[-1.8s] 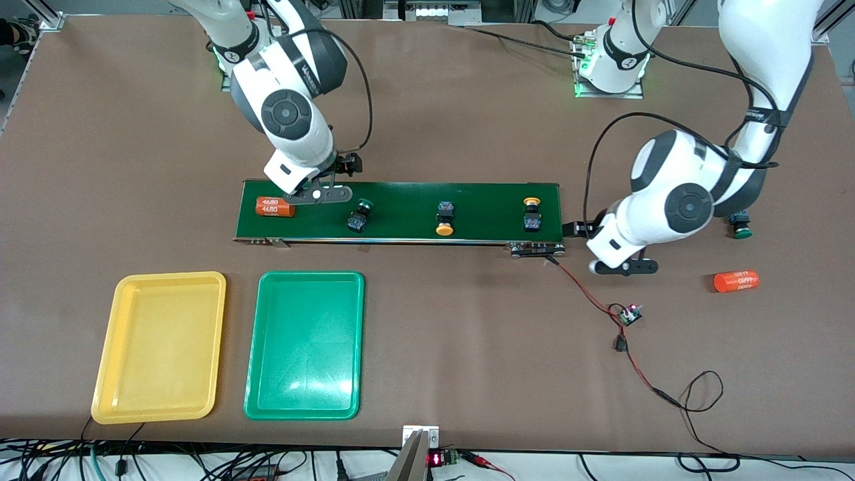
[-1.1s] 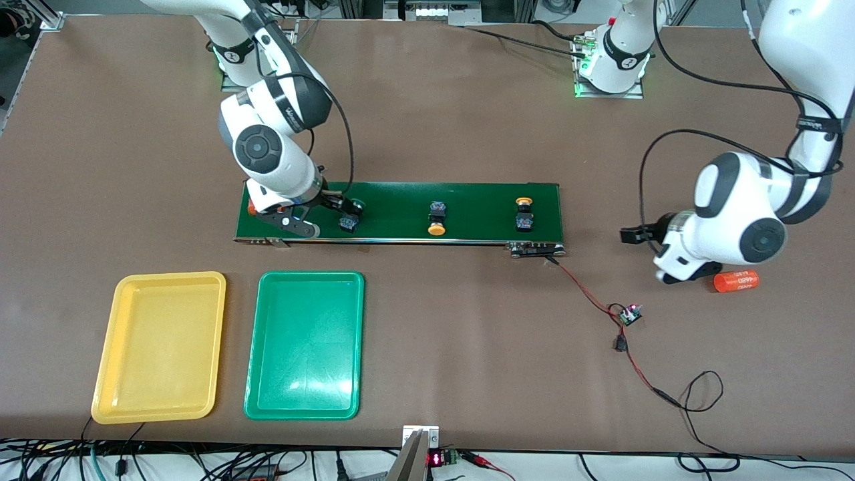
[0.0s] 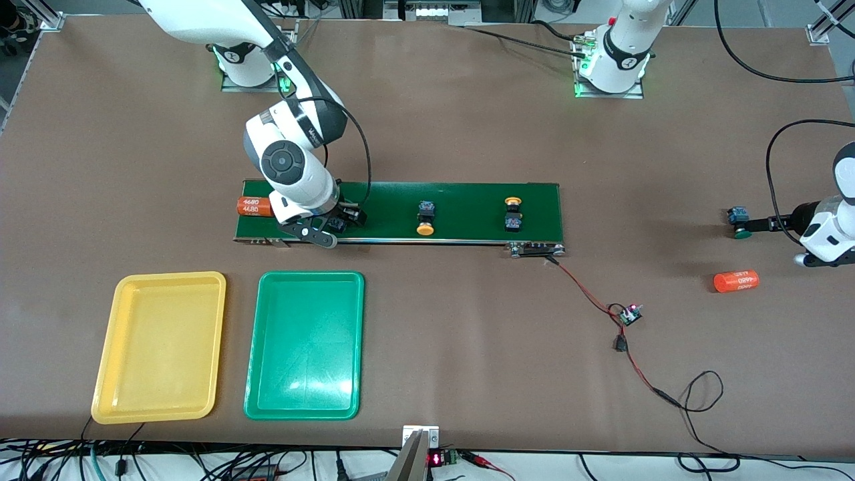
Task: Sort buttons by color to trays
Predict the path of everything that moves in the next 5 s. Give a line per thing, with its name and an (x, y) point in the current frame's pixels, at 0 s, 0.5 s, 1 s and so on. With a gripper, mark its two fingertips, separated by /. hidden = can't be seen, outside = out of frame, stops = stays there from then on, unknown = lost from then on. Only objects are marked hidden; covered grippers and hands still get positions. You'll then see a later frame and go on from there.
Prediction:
orange cylinder: (256, 207) (250, 207) (244, 208) (234, 214) hidden hidden hidden hidden hidden hidden hidden
orange cylinder: (736, 281) (736, 281) (736, 281) (736, 281) (736, 281) (736, 281) (736, 281) (736, 281) (735, 281) (726, 278) (704, 267)
green push button: (339, 216) (335, 218) (318, 221) hidden hidden hidden hidden hidden hidden (279, 322) (279, 323)
yellow push button: (425, 219) (419, 219) (414, 219) (408, 218) (403, 218) (397, 218) (392, 218) (386, 218) (381, 218) (376, 218) (371, 218)
yellow push button: (513, 214) (507, 214) (502, 214) (495, 214) (490, 214) (484, 214) (479, 214) (474, 214) (468, 214) (463, 214) (458, 213)
robot's left gripper: (747, 227)/(782, 223) (736, 233)/(769, 231) (734, 226)/(768, 228) (730, 229)/(765, 235) (730, 228)/(763, 251) (733, 241)/(748, 275) (733, 258)/(741, 292) (735, 262)/(744, 296) (734, 263)/(743, 296) (729, 265)/(736, 294) (738, 274)/(743, 292)
robot's right gripper: (326, 211)/(355, 222) (331, 216)/(347, 222) (316, 216)/(331, 219) (287, 251)/(303, 252) (286, 285)/(302, 285) (277, 300)/(293, 300) (275, 294)/(291, 295) (269, 305)/(285, 304) (270, 323)/(286, 321) (260, 305)/(298, 301) (203, 192)/(252, 192)

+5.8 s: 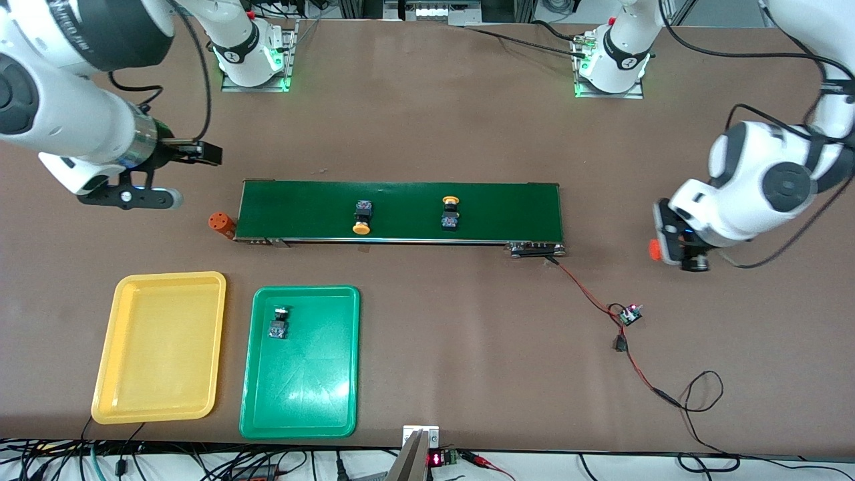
orange cylinder: (667, 249) (610, 231) (552, 214) (534, 212) (530, 215) (527, 211) (522, 211) (517, 211) (512, 211) (507, 211) (502, 211)
yellow push button: (362, 218) (357, 218) (351, 218) (346, 218) (340, 218) (336, 218) (331, 218) (326, 218) (321, 218) (316, 218) (311, 218)
yellow push button: (450, 212) (444, 212) (438, 212) (434, 212) (429, 212) (424, 212) (419, 212) (414, 212) (408, 212) (403, 212) (399, 212)
robot's left gripper: (671, 240)/(676, 260) (589, 214)/(586, 233) (544, 204)/(540, 222) (537, 207)/(532, 224) (539, 203)/(533, 229) (588, 209)/(587, 246) (696, 221)/(714, 257) (723, 215)/(744, 244) (740, 213)/(770, 225) (736, 226)/(766, 228) (734, 229)/(766, 231)
robot's right gripper: (161, 156)/(212, 160) (190, 162)/(242, 163) (193, 178)/(243, 180) (221, 213)/(268, 213) (225, 240)/(267, 242) (271, 241)/(309, 244) (285, 235)/(322, 239) (270, 224)/(307, 226) (261, 202)/(297, 205) (267, 195)/(302, 198) (286, 201)/(320, 204)

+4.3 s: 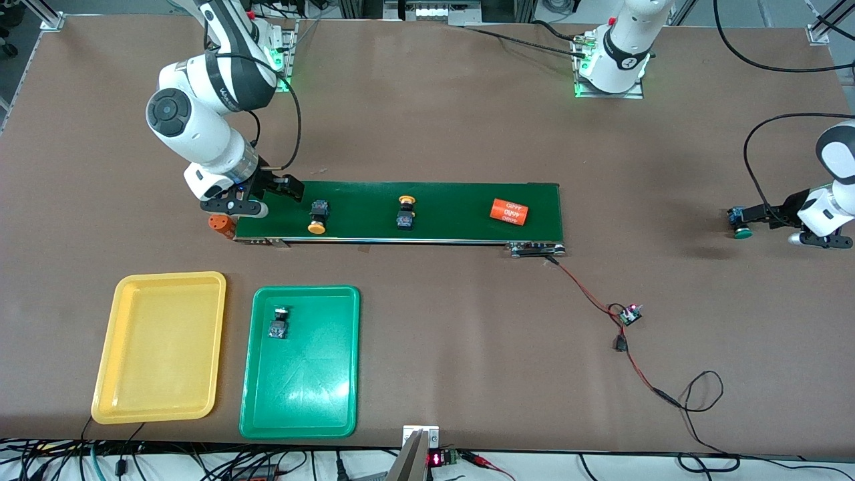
orange cylinder: (509, 211) (503, 211) (499, 211) (494, 211) (489, 211) (483, 211) (478, 211) (472, 211) (467, 211) (462, 210) (456, 210)
yellow push button: (318, 218) (312, 218) (308, 218) (304, 218) (296, 218) (252, 228) (207, 240) (169, 277) (168, 307) (172, 317) (174, 321)
yellow push button: (405, 212) (400, 212) (396, 212) (391, 212) (386, 212) (380, 212) (375, 212) (369, 211) (364, 211) (359, 211) (354, 211)
green push button: (739, 223) (739, 223) (739, 223) (739, 223) (739, 223) (743, 216) (742, 209) (689, 207) (613, 206) (568, 208) (547, 213)
robot's left gripper: (739, 222)/(770, 226) (734, 230)/(765, 231) (734, 227)/(766, 230) (733, 227)/(761, 230) (730, 229)/(751, 231) (734, 225)/(745, 227) (733, 213)/(746, 216) (676, 213)/(688, 217) (600, 207)/(612, 214) (554, 204)/(566, 209) (541, 219)/(553, 223)
robot's right gripper: (262, 196)/(297, 199) (284, 198)/(318, 202) (287, 203)/(321, 207) (290, 206)/(322, 210) (296, 209)/(315, 212) (282, 212)/(297, 214) (195, 230)/(213, 228) (164, 278)/(182, 274) (157, 306)/(174, 301) (144, 312)/(179, 301) (166, 289)/(203, 281)

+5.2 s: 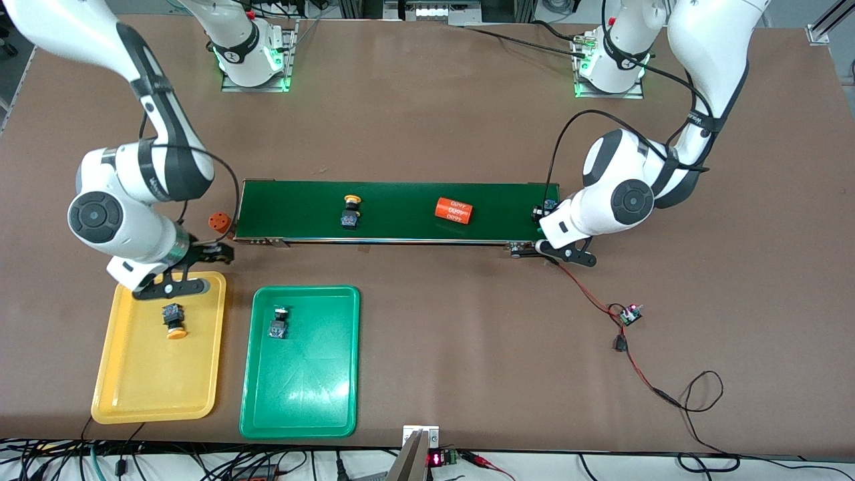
orange cylinder: (453, 210) (447, 210) (442, 210) (437, 210) (432, 210) (427, 210) (421, 210) (416, 210) (410, 210) (404, 210) (399, 210)
yellow push button: (351, 211) (345, 211) (339, 211) (334, 211) (329, 211) (324, 211) (319, 211) (314, 211) (263, 218) (200, 227) hidden
green push button: (544, 216) (539, 218) (534, 219) (529, 219) (524, 219) (519, 219) (513, 219) (508, 219) (502, 219) (497, 219) (491, 219)
robot's left gripper: (538, 222)/(549, 226) (531, 223)/(556, 231) (582, 208)/(622, 216) (676, 206)/(721, 206) (719, 193)/(767, 191) (733, 201)/(781, 198) (769, 202)/(823, 199) (765, 200)/(818, 196) (772, 204)/(824, 198) (759, 198)/(813, 194) (751, 180)/(806, 178)
robot's right gripper: (187, 266)/(225, 261) (228, 240)/(266, 242) (270, 227)/(307, 234) (286, 226)/(322, 232) (293, 222)/(328, 228) (302, 217)/(337, 222) (301, 214)/(334, 219) (303, 217)/(318, 220) (283, 215)/(299, 217) (193, 242)/(212, 239) (144, 288)/(163, 283)

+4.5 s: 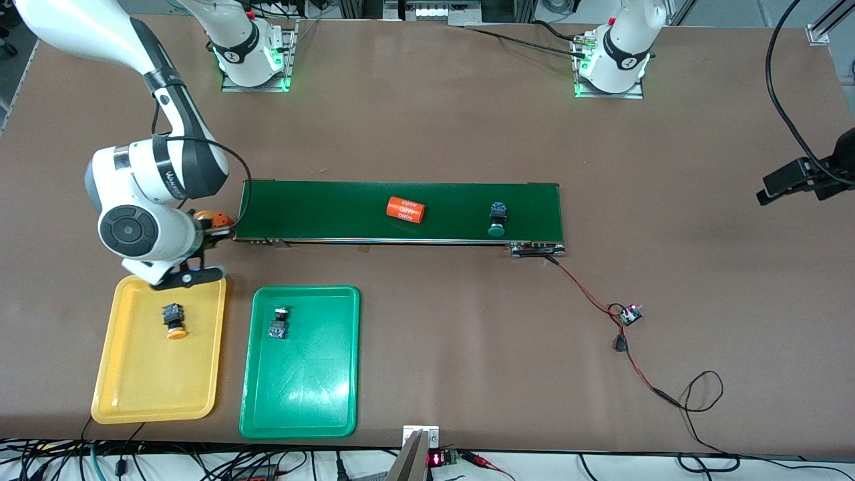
orange cylinder: (405, 210) (399, 210) (394, 210) (389, 210) (384, 210) (379, 210) (373, 209) (368, 208) (363, 208) (357, 208) (352, 208)
yellow push button: (200, 227) hidden hidden hidden hidden (200, 317) stops
green push button: (497, 219) (492, 219) (486, 219) (481, 219) (475, 219) (470, 219) (465, 219) (460, 219) (455, 219) (450, 219) (444, 218)
robot's left gripper: (760, 200)/(813, 196) (751, 179)/(806, 177) (751, 182)/(806, 180) (761, 183)/(815, 179) (759, 185)/(813, 181) (759, 185)/(813, 181) (759, 186)/(813, 181) (760, 188)/(814, 184) stops
robot's right gripper: (199, 239)/(217, 236) (145, 286)/(164, 281) (145, 317)/(163, 310) (159, 328)/(178, 319) (149, 331)/(190, 312) (175, 298)/(218, 286) (181, 239)/(228, 234) (169, 191)/(219, 188) (177, 161)/(225, 160) (144, 155)/(192, 155) (151, 158)/(198, 159)

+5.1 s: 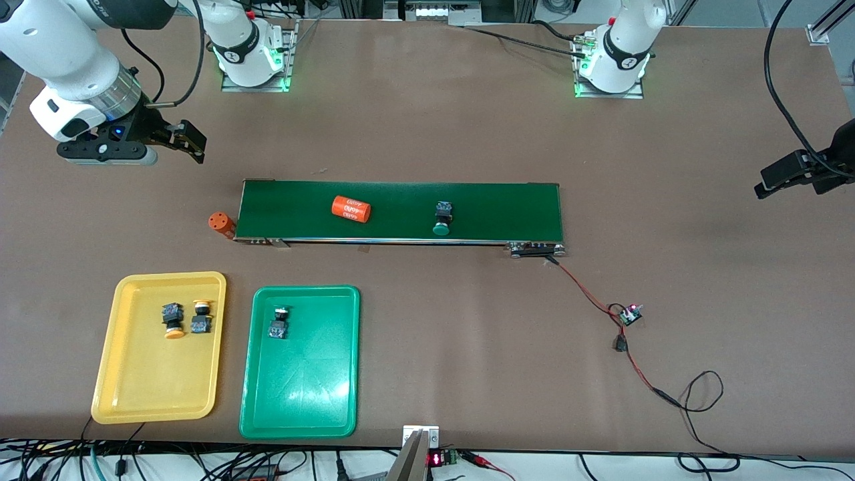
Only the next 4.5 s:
orange cylinder: (350, 208) (345, 208) (340, 208) (335, 208) (330, 208) (324, 208) (319, 208) (314, 208) (310, 208) (305, 208)
green push button: (442, 218) (437, 218) (432, 218) (426, 218) (421, 218) (417, 218) (411, 218) (407, 218) (401, 218) (396, 218)
robot's right gripper: (152, 159)/(199, 160) (155, 162)/(201, 163) (159, 163)/(205, 164) (152, 167)/(199, 167) (148, 175)/(196, 176) (143, 176)/(191, 177) (144, 175)/(192, 176) (144, 175)/(192, 175) (156, 171)/(203, 169) (157, 175)/(203, 170)

